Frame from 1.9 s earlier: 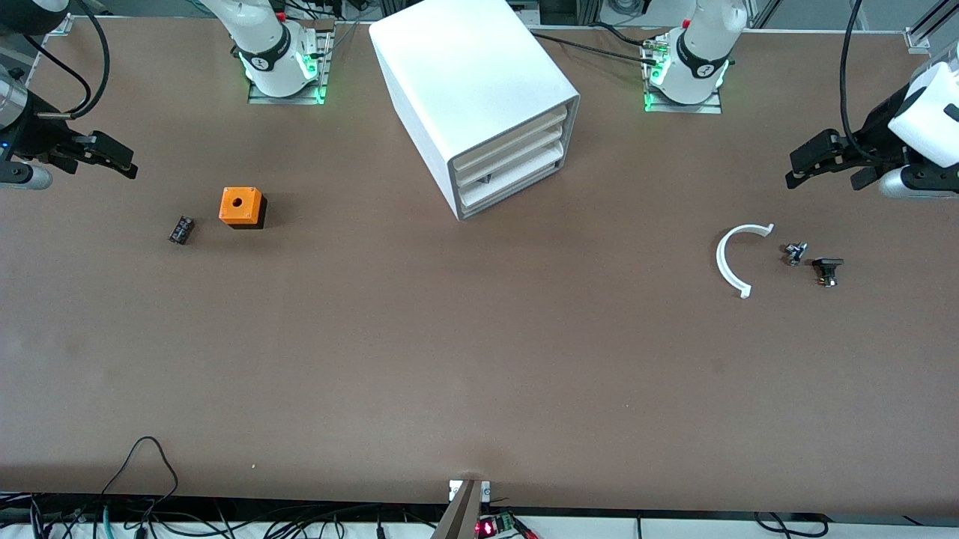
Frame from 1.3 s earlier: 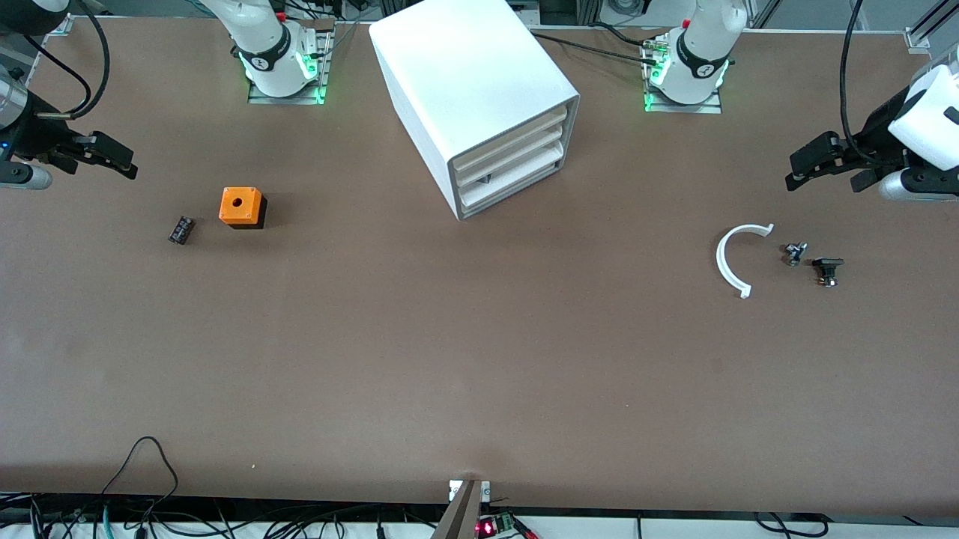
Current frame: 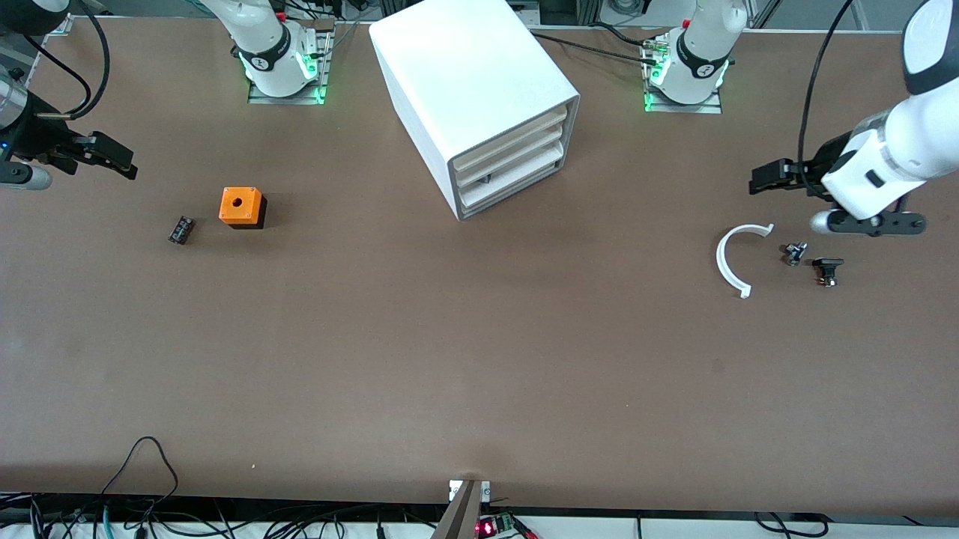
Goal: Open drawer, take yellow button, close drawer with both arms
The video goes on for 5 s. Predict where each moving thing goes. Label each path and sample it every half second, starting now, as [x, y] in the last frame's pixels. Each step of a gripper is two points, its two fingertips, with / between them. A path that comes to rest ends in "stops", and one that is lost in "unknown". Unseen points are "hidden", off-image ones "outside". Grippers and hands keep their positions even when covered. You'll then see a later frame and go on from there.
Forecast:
white drawer: [489, 94] [489, 94] [489, 94] [489, 94] [489, 94] [489, 94] [489, 94] [492, 100] [520, 147] [535, 178] [535, 178]
yellow button with black body: hidden hidden hidden hidden hidden hidden hidden hidden [517, 152] [532, 183] [532, 183]
robot's left gripper: [749, 187]/[802, 189] [686, 158]/[721, 163] [631, 134]/[649, 150] [580, 143]/[599, 162] [538, 138]/[559, 155] [534, 130]/[549, 141] [522, 118]/[539, 127] [529, 123]/[536, 128] [570, 179]/[576, 183] [584, 211]/[601, 219] [675, 245]/[707, 259]
robot's right gripper: [77, 170]/[132, 175] [77, 170]/[132, 175] [77, 170]/[132, 175] [77, 170]/[132, 175] [77, 170]/[132, 175] [77, 170]/[132, 175] [77, 170]/[132, 175] [77, 170]/[132, 175] [92, 175]/[145, 178] [177, 214]/[229, 206] [293, 261]/[342, 241]

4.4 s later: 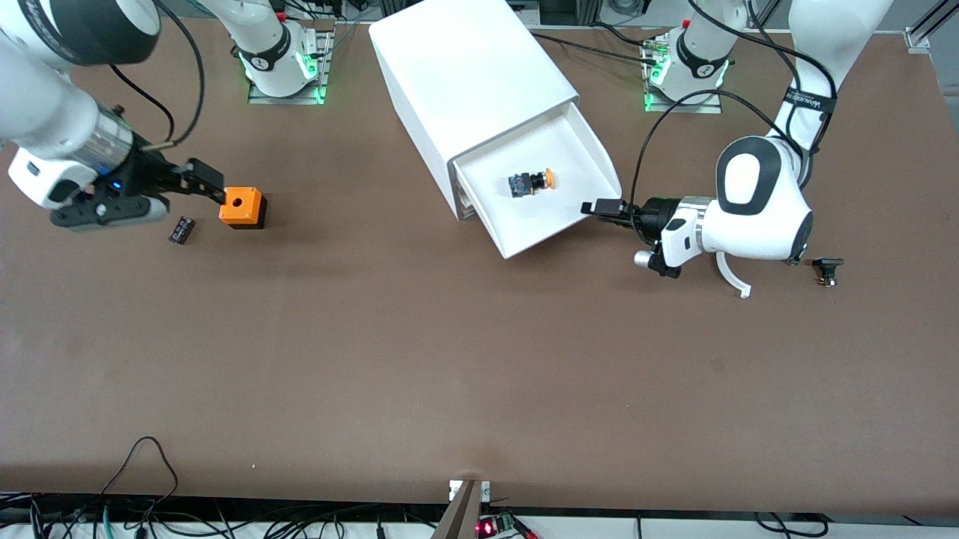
yellow button with black body: [532, 183] [532, 183] [532, 183] [532, 183] hidden [532, 183] [532, 183] [532, 183] [534, 182] [513, 198] [452, 242]
robot's left gripper: [582, 209]/[596, 216] [664, 245]/[694, 259] [755, 188]/[808, 206] [787, 181]/[851, 192] [789, 199]/[851, 209] [792, 194]/[855, 203] [795, 195]/[858, 202] [797, 195]/[859, 202] [803, 196]/[865, 202] stops
robot's right gripper: [169, 207]/[221, 201] [284, 260]/[334, 242] [403, 240]/[445, 208] [487, 218]/[516, 177] [510, 218]/[522, 174] [516, 205]/[523, 162] [516, 205]/[517, 163] [516, 208]/[516, 169] [521, 196]/[520, 178] [526, 196]/[528, 178] [444, 239]/[458, 222]

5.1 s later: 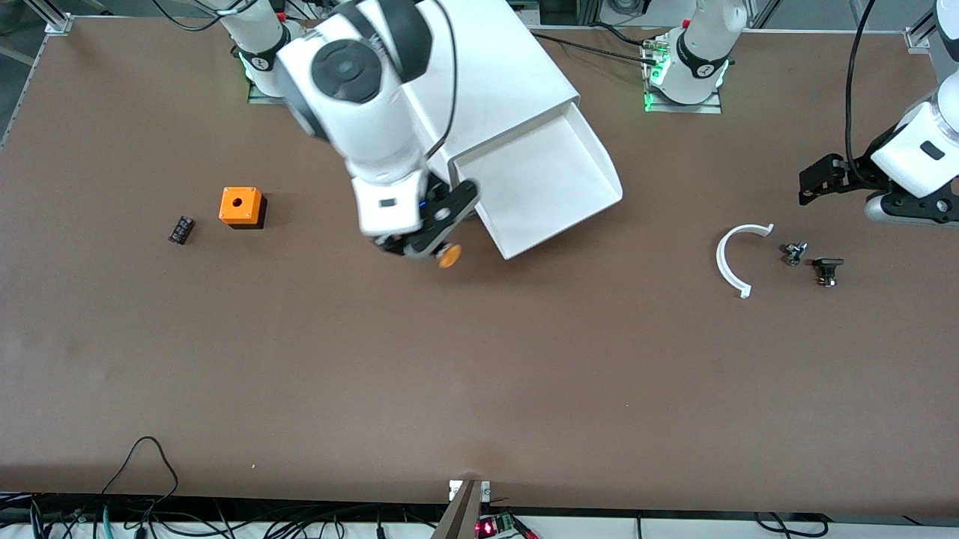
white drawer: [535, 178] [535, 178] [535, 178] [519, 149] [503, 120] [489, 94] stops
yellow button with black body: [441, 250] [350, 289] hidden hidden hidden [229, 283] stops
robot's left gripper: [803, 200]/[865, 205] [767, 228]/[820, 232] [642, 264]/[686, 256] [579, 245]/[618, 231] [546, 205]/[585, 191] [521, 166]/[560, 155] [516, 157]/[556, 147] [538, 187]/[577, 174] [654, 243]/[698, 231] [760, 172]/[818, 165] [773, 177]/[831, 171]
robot's right gripper: [415, 251]/[432, 235] [328, 277]/[349, 268] [269, 286]/[288, 281] [230, 290]/[249, 284] [208, 286]/[226, 279] [214, 278]/[230, 271] [200, 286]/[237, 273] [203, 282]/[247, 278] [174, 268]/[225, 272] [123, 251]/[180, 258] [52, 217]/[111, 231]

